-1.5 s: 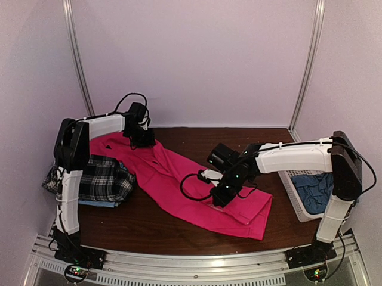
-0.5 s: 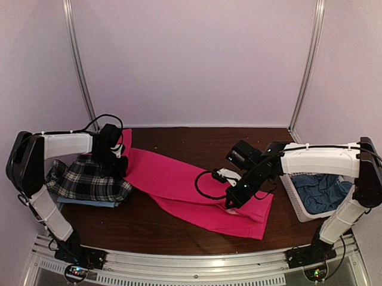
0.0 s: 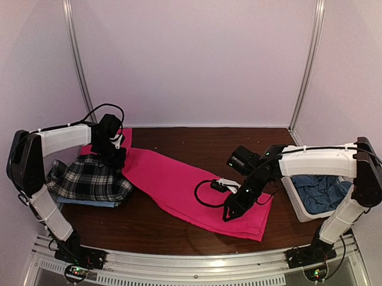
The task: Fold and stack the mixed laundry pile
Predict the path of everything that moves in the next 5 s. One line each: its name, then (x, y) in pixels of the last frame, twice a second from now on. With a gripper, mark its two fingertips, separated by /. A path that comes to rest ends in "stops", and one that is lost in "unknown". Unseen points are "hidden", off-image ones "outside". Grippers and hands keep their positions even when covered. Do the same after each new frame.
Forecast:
pink trousers: (183, 187) (184, 187) (185, 186) (188, 182) (187, 181) (195, 177) (198, 176) (198, 176) (198, 176) (195, 176) (189, 175)
robot's left gripper: (119, 166)/(123, 166) (147, 149)/(154, 150) (161, 163)/(166, 164) (162, 145)/(169, 146) (126, 145)/(136, 143) (134, 147)/(141, 146) (112, 132)/(121, 128) (98, 144)/(107, 139) (103, 149)/(109, 146) (94, 129)/(94, 129) (92, 137)/(100, 134)
robot's right gripper: (224, 220)/(229, 216) (222, 194)/(232, 192) (234, 203)/(245, 202) (231, 183)/(241, 181) (216, 192)/(225, 189) (229, 188)/(238, 187) (216, 175)/(225, 172) (190, 185)/(200, 180) (192, 197)/(202, 191) (210, 196)/(210, 196) (209, 191)/(209, 191)

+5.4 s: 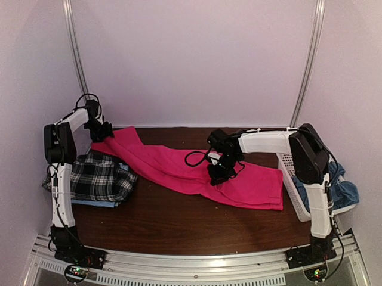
robot's left gripper: (103, 141)/(114, 137) (95, 147)/(108, 143) (87, 132)/(101, 128) (111, 149)/(117, 149) (118, 143)/(124, 142) (114, 126)/(124, 122) (145, 139)/(161, 140) (139, 157)/(151, 159) (137, 156)/(140, 156) (137, 158)/(139, 158) (137, 160)/(141, 160)
robot's right gripper: (215, 185)/(215, 185) (214, 182)/(217, 182) (206, 182)/(211, 181) (198, 164)/(205, 162) (205, 175)/(213, 174) (205, 169)/(214, 167) (228, 185)/(238, 180) (249, 194)/(261, 187) (258, 199)/(270, 193) stops

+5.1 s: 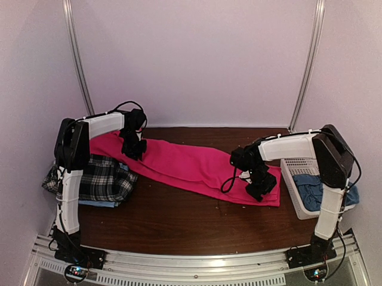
pink trousers: (184, 168) (184, 168) (184, 168) (184, 168) (184, 168) (184, 169) (184, 169) (184, 169) (184, 169) (179, 169) (164, 165)
robot's left gripper: (137, 160)/(141, 160) (137, 160)/(141, 160) (137, 160)/(141, 159) (138, 159)/(141, 159) (140, 158)/(140, 158) (135, 156)/(135, 156) (132, 167)/(133, 167) (130, 164)/(132, 164) (152, 142)/(162, 143) (150, 161)/(156, 161) (126, 153)/(135, 151)
robot's right gripper: (260, 201)/(269, 192) (258, 201)/(265, 193) (259, 200)/(266, 192) (261, 200)/(263, 196) (265, 191)/(265, 191) (263, 186)/(263, 186) (265, 181)/(265, 181) (265, 180)/(265, 180) (252, 186)/(267, 176) (248, 170)/(264, 168) (244, 175)/(255, 178)

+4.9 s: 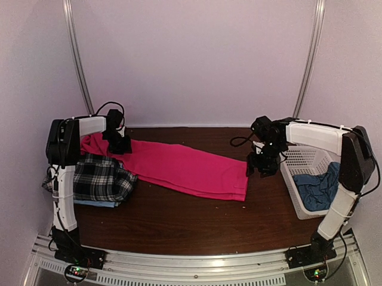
pink trousers: (164, 165) (164, 165) (164, 165) (164, 165) (164, 165) (164, 165) (164, 165) (165, 165) (165, 166) (165, 166) (172, 163)
robot's left gripper: (124, 154)/(132, 152) (164, 155)/(172, 159) (166, 170)/(169, 179) (168, 174)/(168, 184) (169, 173)/(169, 182) (169, 174)/(169, 183) (169, 179)/(169, 179) (166, 167)/(166, 167) (164, 181)/(165, 184) (163, 163)/(166, 172) (148, 132)/(156, 138)
robot's right gripper: (247, 175)/(260, 176) (234, 183)/(242, 187) (232, 187)/(238, 192) (236, 190)/(243, 194) (237, 192)/(244, 196) (239, 188)/(244, 191) (242, 190)/(242, 190) (244, 183)/(244, 183) (242, 195)/(244, 196) (240, 184)/(249, 191) (242, 181)/(242, 181)

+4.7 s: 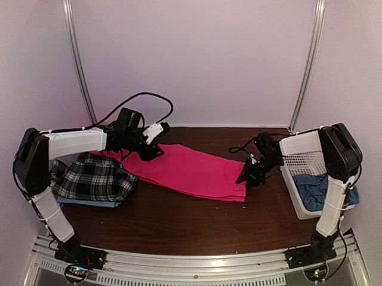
pink trousers: (164, 165) (178, 160) (184, 160) (190, 160) (192, 164) (202, 173) stops
robot's left gripper: (158, 145)/(163, 154) (140, 123)/(151, 129) (126, 114)/(143, 114) (129, 119)/(146, 118) (146, 133)/(164, 135) (119, 150)/(136, 147) (133, 138)/(148, 136) (128, 143)/(144, 141) (123, 147)/(140, 146) (120, 147)/(137, 146) (109, 145)/(125, 140)
robot's right gripper: (236, 183)/(241, 186) (256, 160)/(256, 160) (281, 149)/(282, 149) (233, 156)/(234, 157) (234, 172)/(235, 172) (243, 177)/(252, 178) (211, 128)/(222, 133) (183, 147)/(189, 153) (174, 145)/(179, 152) (176, 141)/(176, 141) (156, 137)/(156, 137)

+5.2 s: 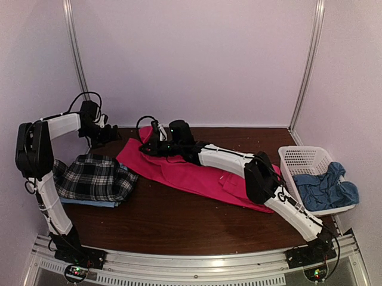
pink trousers: (201, 174) (202, 176) (202, 176) (203, 173) (210, 154) (205, 163) (200, 170) (191, 168) (193, 181) (193, 187) (193, 188)
robot's left gripper: (106, 145)/(122, 139) (108, 130)/(123, 123) (113, 145)/(128, 143) (130, 152)/(137, 154) (166, 117)/(166, 117) (130, 139)/(130, 139) (125, 148)/(126, 148) (116, 147)/(117, 147) (111, 143)/(117, 144) (173, 139)/(182, 144) (196, 154)/(203, 161)
robot's right gripper: (141, 148)/(144, 149) (149, 157)/(157, 158) (184, 160)/(191, 159) (215, 174)/(223, 173) (231, 184)/(239, 184) (232, 182)/(240, 182) (231, 181)/(239, 180) (214, 146)/(224, 147) (220, 173)/(223, 173) (215, 158)/(221, 160) (219, 171)/(225, 174)

